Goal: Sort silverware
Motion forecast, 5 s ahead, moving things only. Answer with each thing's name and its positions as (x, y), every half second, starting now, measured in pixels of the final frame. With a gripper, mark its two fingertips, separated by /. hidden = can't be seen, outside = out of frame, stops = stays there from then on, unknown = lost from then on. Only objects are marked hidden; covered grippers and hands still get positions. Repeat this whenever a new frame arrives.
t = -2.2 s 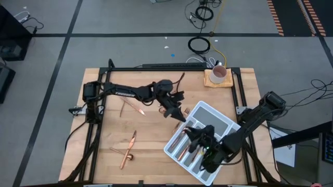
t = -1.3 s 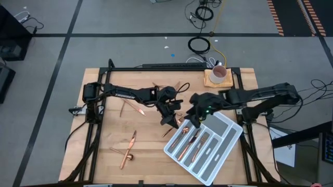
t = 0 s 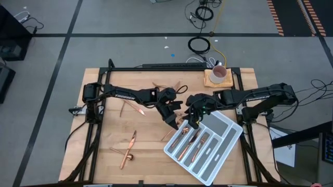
copper fork: (173, 129) (172, 129) (172, 129) (173, 129) (174, 128) (178, 129) (188, 131) (193, 135) (197, 140) (200, 143) (199, 145)
robot's left gripper: (177, 130)/(177, 130) (177, 130)/(177, 130) (176, 130)/(176, 130) (177, 129)/(177, 129) (178, 127)/(178, 128) (173, 127)/(173, 130) (165, 116)/(164, 120) (152, 99)/(152, 105) (136, 85)/(136, 91) stops
robot's right gripper: (183, 118)/(184, 113) (179, 122)/(181, 117) (180, 122)/(181, 118) (180, 119)/(180, 119) (180, 119)/(180, 119) (183, 123)/(183, 123) (199, 121)/(199, 121) (213, 117)/(213, 117) (211, 130)/(211, 130) (209, 136)/(209, 136) (207, 139)/(207, 139)

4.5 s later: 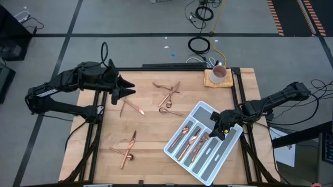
robot's left gripper: (135, 86)/(136, 92) (135, 85)/(136, 92) (135, 85)/(136, 92) (135, 85)/(136, 92) (135, 85)/(136, 92) (135, 85)/(136, 92) (135, 85)/(136, 92) (135, 84)/(136, 90) (124, 87)/(127, 94) (133, 91)/(133, 98) (133, 89)/(132, 96)
robot's right gripper: (209, 136)/(209, 136) (207, 139)/(207, 139) (205, 141)/(205, 141) (204, 142)/(204, 142) (203, 142)/(204, 141) (203, 142)/(205, 139) (205, 140)/(207, 137) (200, 127)/(201, 125) (199, 95)/(200, 90) (196, 100)/(198, 95) (199, 104)/(201, 98)

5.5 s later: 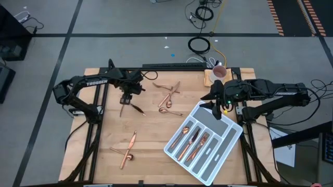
copper knife: (132, 105) (134, 105) (135, 104) (137, 103) (141, 99) (154, 100) (167, 108) (177, 117) (184, 125) (186, 131) (186, 135)
robot's left gripper: (132, 91)/(131, 97) (129, 99)/(127, 105) (132, 102)/(130, 107) (131, 104)/(131, 105) (135, 99)/(135, 100) (155, 101)/(155, 102) (170, 111)/(170, 111) (178, 124)/(179, 125) (190, 133)/(191, 133) (186, 136)/(187, 137) (186, 138)/(187, 138)
robot's right gripper: (200, 105)/(201, 99) (200, 106)/(201, 100) (200, 106)/(201, 101) (200, 106)/(201, 100) (199, 106)/(200, 100) (209, 101)/(210, 96) (213, 99)/(213, 94) (213, 99)/(213, 94) (214, 101)/(214, 95) (220, 100)/(220, 94) (222, 100)/(222, 94)

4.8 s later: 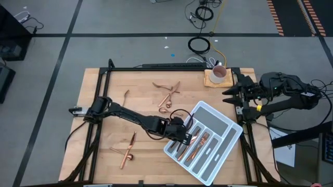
copper knife: (185, 133) (187, 138) (187, 139) (187, 141) stops
robot's left gripper: (185, 136)/(186, 137) (188, 139)/(189, 140) (186, 140)/(187, 141) (187, 142)/(188, 143) (187, 142)/(188, 143) (186, 144)/(187, 145) (186, 144)/(187, 145) (186, 145)/(188, 147) (186, 141)/(188, 143) (177, 131)/(180, 134) (154, 140)/(157, 143)

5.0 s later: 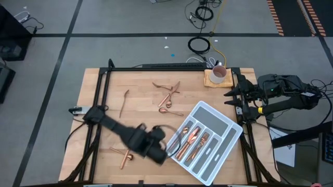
robot's left gripper: (154, 140)/(157, 143) (130, 154)/(133, 155) (132, 156)/(135, 157) (126, 152)/(129, 153) (128, 150)/(131, 152) (126, 147)/(132, 151) (125, 147)/(131, 150) (125, 149)/(130, 153) (127, 152)/(129, 153) stops

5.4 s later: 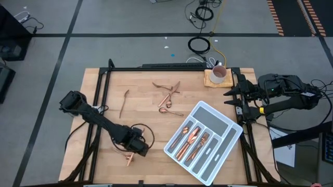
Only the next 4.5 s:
copper knife: (136, 148) (154, 136) (170, 125) (182, 124) (185, 133) (187, 140) (188, 141) (188, 143) stops
robot's left gripper: (135, 149)/(136, 149) (153, 136)/(153, 136) (169, 127)/(169, 127) (183, 128)/(184, 128) (189, 135)/(190, 136) (186, 141)/(187, 141) (186, 140)/(186, 141) (186, 141)/(186, 142) (186, 142)/(187, 143) (187, 142)/(189, 144)

